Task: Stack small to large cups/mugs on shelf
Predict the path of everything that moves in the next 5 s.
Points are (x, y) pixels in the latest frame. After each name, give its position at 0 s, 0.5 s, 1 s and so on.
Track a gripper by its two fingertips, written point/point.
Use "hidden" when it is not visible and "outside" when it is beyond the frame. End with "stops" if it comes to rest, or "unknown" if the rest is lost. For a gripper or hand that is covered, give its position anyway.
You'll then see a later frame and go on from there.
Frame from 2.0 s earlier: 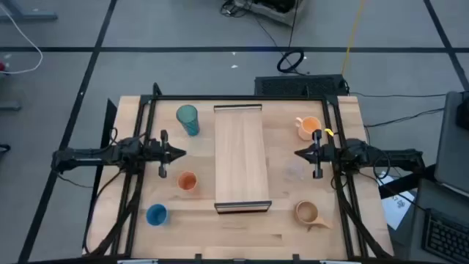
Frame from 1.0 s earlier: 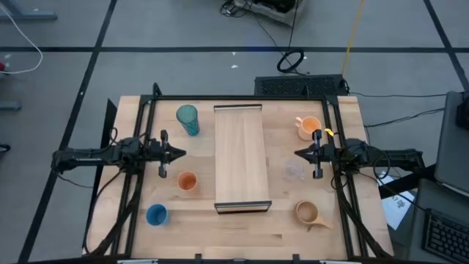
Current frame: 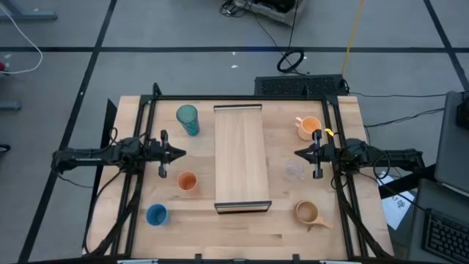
robot's right gripper: (293, 154)/(293, 154) (293, 154)/(293, 154) (293, 154)/(293, 154) (293, 154)/(293, 154) (293, 154)/(293, 154) (294, 153)/(294, 153) (295, 153)/(295, 153) (298, 146)/(298, 146) (301, 137)/(301, 137) (300, 124)/(300, 124) (293, 121)/(293, 121)

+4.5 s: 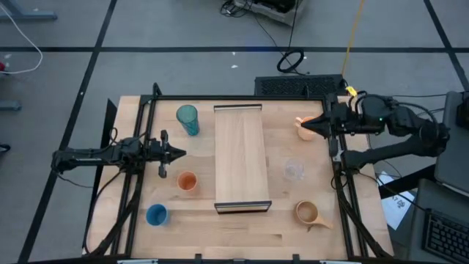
robot's left gripper: (186, 153)/(186, 155) (186, 153)/(186, 155) (181, 148)/(181, 150) (166, 131)/(165, 133) (175, 132)/(175, 134) (184, 149)/(184, 151) (195, 161)/(195, 163) (202, 169)/(202, 171) (202, 180)/(202, 182) stops
robot's right gripper: (300, 124)/(300, 124) (293, 121)/(293, 121) (286, 118)/(286, 118) (284, 120)/(284, 120) (275, 132)/(275, 132) (276, 145)/(276, 145) (280, 158)/(280, 158) (289, 162)/(289, 162) (292, 172)/(294, 164) (296, 175)/(298, 167) (295, 195)/(300, 188)

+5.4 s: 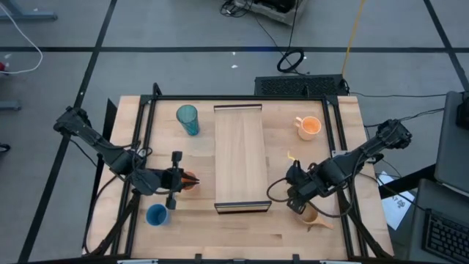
robot's right gripper: (295, 196)/(299, 189) (292, 180)/(294, 172) (293, 176)/(295, 168) (293, 175)/(295, 168) (294, 172)/(294, 172) (290, 170)/(290, 170) (292, 163)/(292, 163) (272, 150)/(272, 150) (249, 146)/(249, 146) (258, 144)/(258, 144) (259, 144)/(259, 144)

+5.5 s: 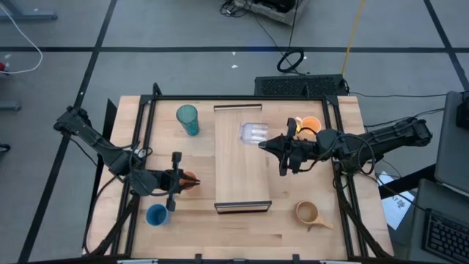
clear plastic cup: (254, 133) (255, 131) (257, 130) (257, 130) (257, 114) (247, 95) (241, 92) (242, 96) (246, 105) (250, 114) (251, 117)
robot's right gripper: (259, 144)/(259, 144) (259, 146)/(259, 146) (261, 141)/(261, 141) (261, 141)/(261, 141) (262, 124)/(262, 124) (250, 103)/(250, 103) (243, 99)/(243, 99) (243, 101)/(243, 101) (249, 110)/(249, 110) (250, 118)/(250, 118) (250, 119)/(250, 119)

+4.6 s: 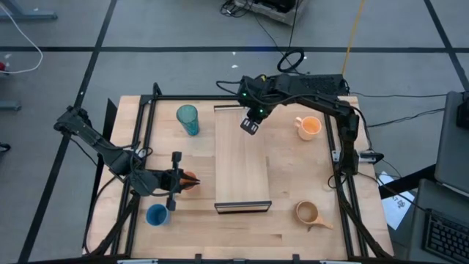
robot's left gripper: (200, 181)/(200, 183) (200, 181)/(200, 183) (200, 181)/(200, 183) (200, 181)/(200, 183) (200, 181)/(200, 183) (200, 181)/(200, 183) (200, 181)/(199, 183) (198, 180)/(198, 182) (192, 181)/(192, 183) (187, 181)/(187, 183) (186, 177)/(186, 184)
robot's right gripper: (251, 119)/(251, 119) (250, 120)/(250, 120) (248, 121)/(249, 121) (245, 122)/(247, 118) (241, 122)/(244, 119) (248, 115)/(250, 110) (259, 128)/(262, 123) (260, 156)/(262, 150) (252, 179)/(254, 173) (244, 186)/(246, 180) (247, 189)/(249, 184)

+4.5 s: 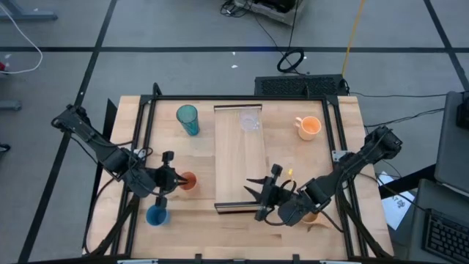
robot's left gripper: (188, 181)/(187, 183) (187, 177)/(186, 183) (180, 181)/(179, 187) (181, 183)/(178, 190) (186, 183)/(181, 195) (184, 183)/(180, 195) (185, 183)/(180, 195) (176, 196)/(169, 208) (160, 212)/(156, 225) (159, 220)/(156, 233) (161, 220)/(159, 232)
robot's right gripper: (244, 185)/(246, 180) (247, 189)/(249, 184) (247, 190)/(249, 184) (248, 190)/(250, 184) (251, 198)/(252, 192) stops

